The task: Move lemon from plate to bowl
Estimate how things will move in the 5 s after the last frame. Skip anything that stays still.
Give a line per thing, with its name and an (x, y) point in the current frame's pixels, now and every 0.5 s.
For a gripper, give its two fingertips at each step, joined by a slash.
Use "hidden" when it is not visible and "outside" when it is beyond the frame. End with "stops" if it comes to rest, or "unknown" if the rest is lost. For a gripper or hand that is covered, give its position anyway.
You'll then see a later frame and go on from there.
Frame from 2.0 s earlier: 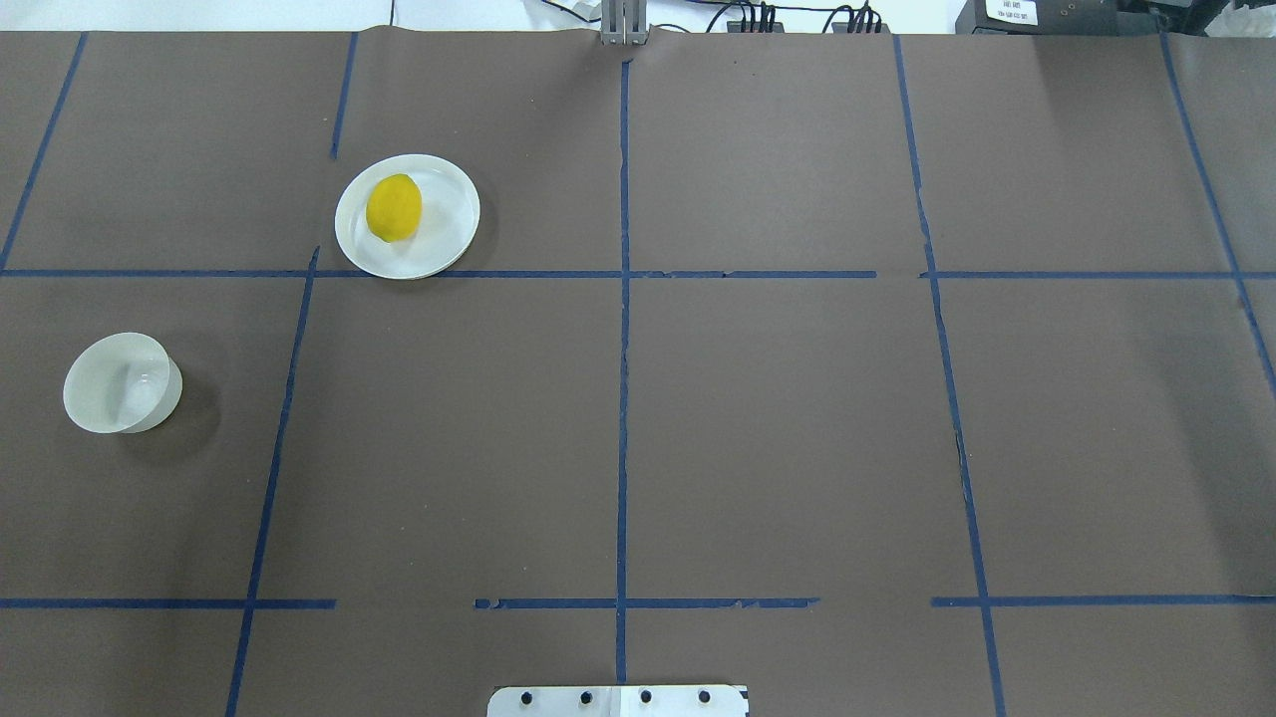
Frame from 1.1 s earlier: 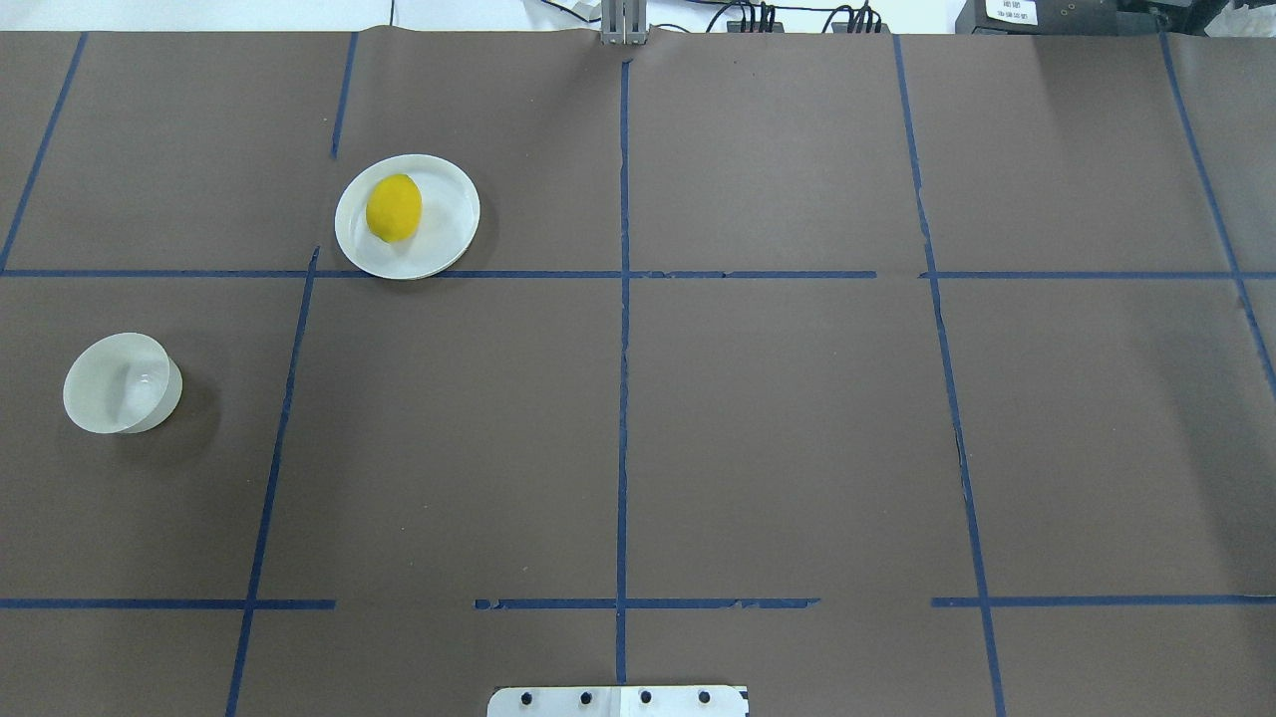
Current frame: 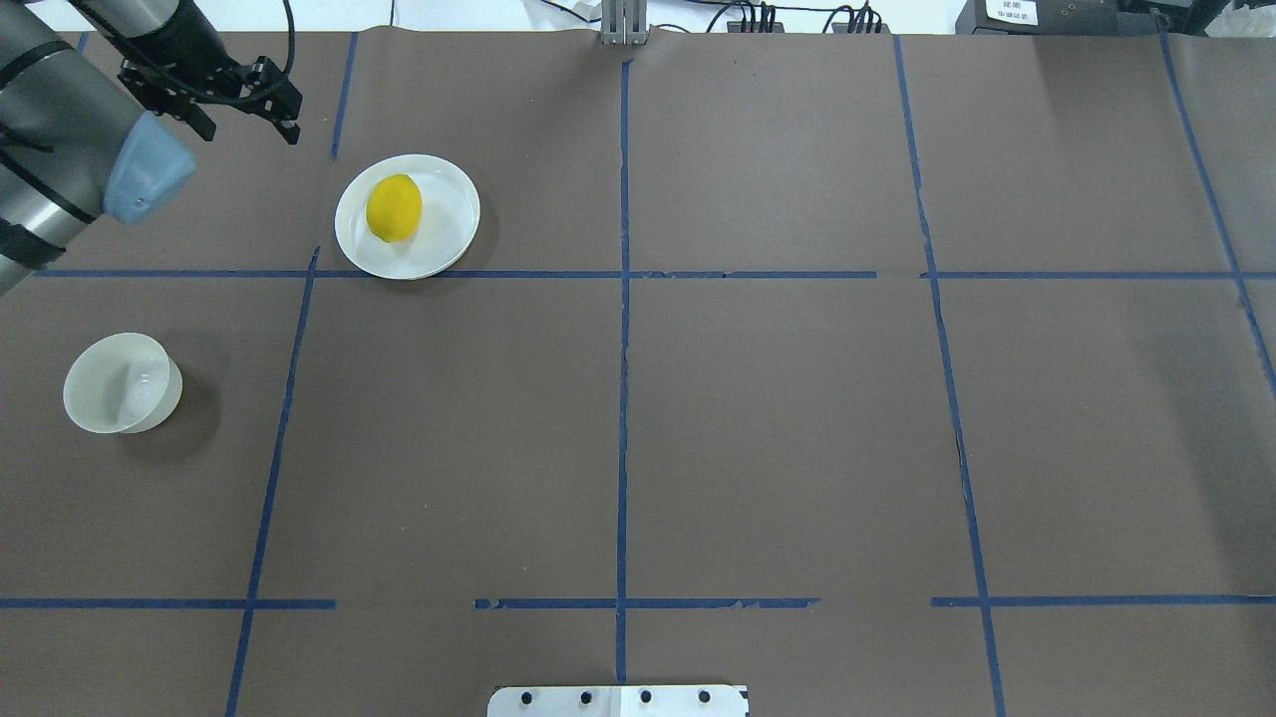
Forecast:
yellow lemon: (395, 207) (395, 207) (395, 207) (395, 207) (394, 207) (372, 201) (323, 186) (227, 236) (97, 327) (66, 371) (88, 382)
robot's left gripper: (212, 136)/(290, 140) (299, 146)/(369, 149) (348, 169)/(415, 171) (362, 192)/(428, 196) (370, 210)/(433, 215) (371, 200)/(416, 204) (325, 179)/(372, 181) (219, 238)/(271, 239) (79, 332)/(135, 333) (61, 378)/(115, 376) (79, 382)/(132, 380)

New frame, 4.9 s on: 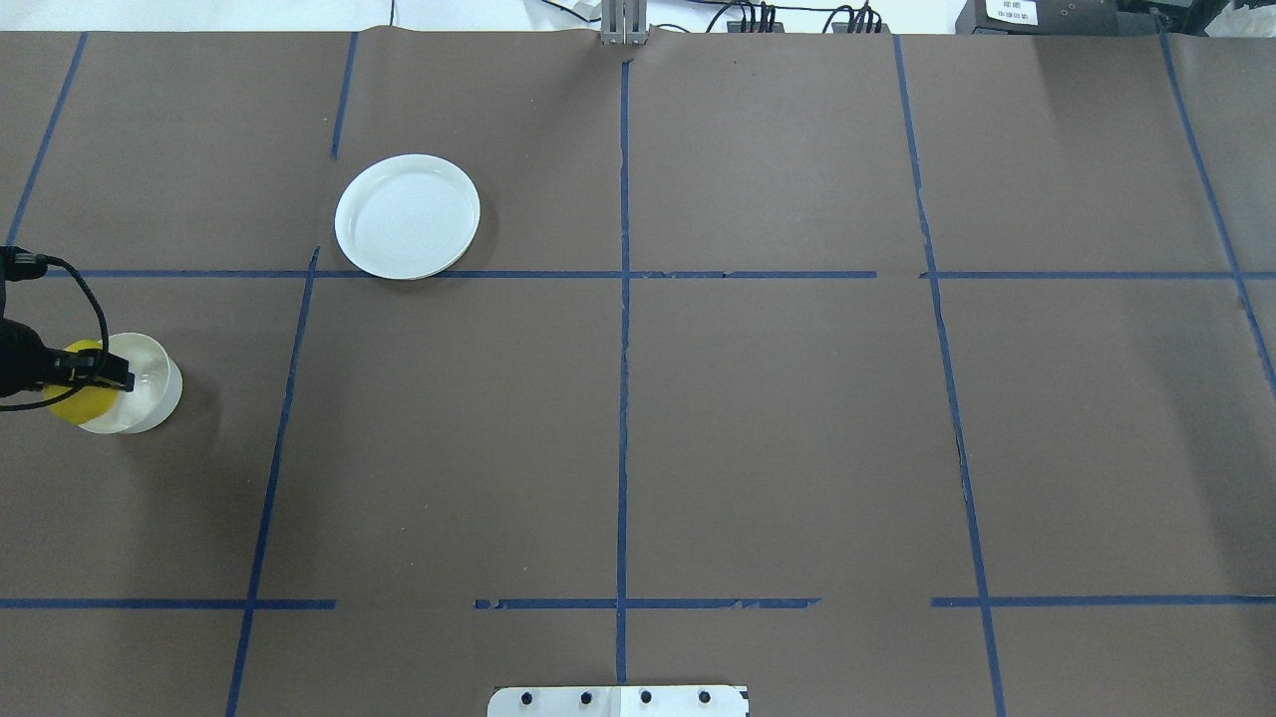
yellow lemon: (82, 382) (102, 382) (120, 382) stops
robot's left gripper: (75, 383)/(128, 381) (66, 381)/(139, 379) (55, 369)/(127, 377) outside/(31, 317) outside outside outside outside stops

